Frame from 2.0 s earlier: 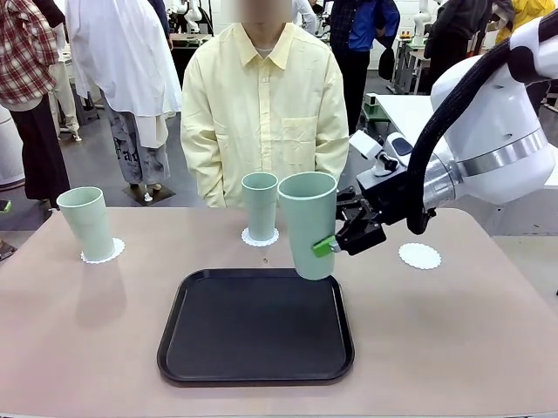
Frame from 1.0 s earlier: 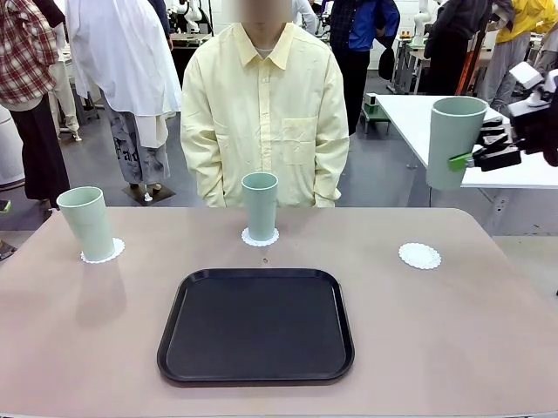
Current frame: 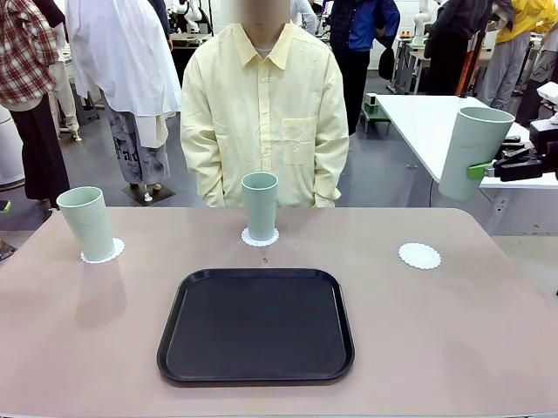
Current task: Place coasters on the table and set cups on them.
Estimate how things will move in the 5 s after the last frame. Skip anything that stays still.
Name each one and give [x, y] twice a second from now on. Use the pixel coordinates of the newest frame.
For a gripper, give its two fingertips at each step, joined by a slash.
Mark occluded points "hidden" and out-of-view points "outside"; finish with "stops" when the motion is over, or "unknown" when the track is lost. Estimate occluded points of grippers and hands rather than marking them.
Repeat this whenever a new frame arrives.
pale green cup: [473, 152] [463, 167] [453, 181] [441, 201] [433, 213] [431, 220] [429, 225] [430, 227] stops
robot's right gripper: [460, 159]/[467, 172] [457, 162]/[464, 175] [442, 185]/[448, 201] [431, 205]/[436, 219] [426, 216]/[432, 229] [423, 222]/[429, 235] [421, 227]/[427, 240] [419, 229]/[426, 241] [421, 229]/[430, 244] [424, 235]/[435, 251] [440, 238]/[452, 254]

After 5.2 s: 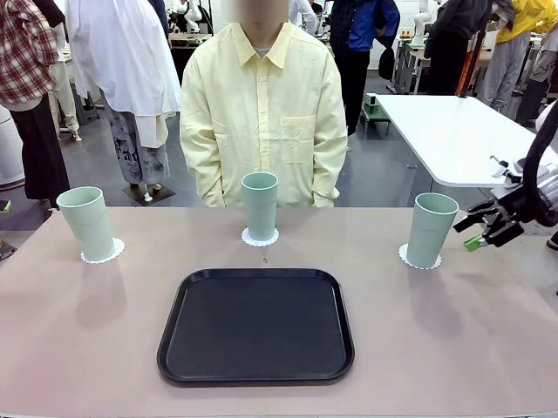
robot's right gripper: [452, 232]/[463, 249] [491, 198]/[485, 213] [517, 180]/[497, 198] [521, 171]/[499, 188] [522, 175]/[499, 191] [521, 175]/[499, 191] [548, 177]/[523, 186] outside outside outside outside

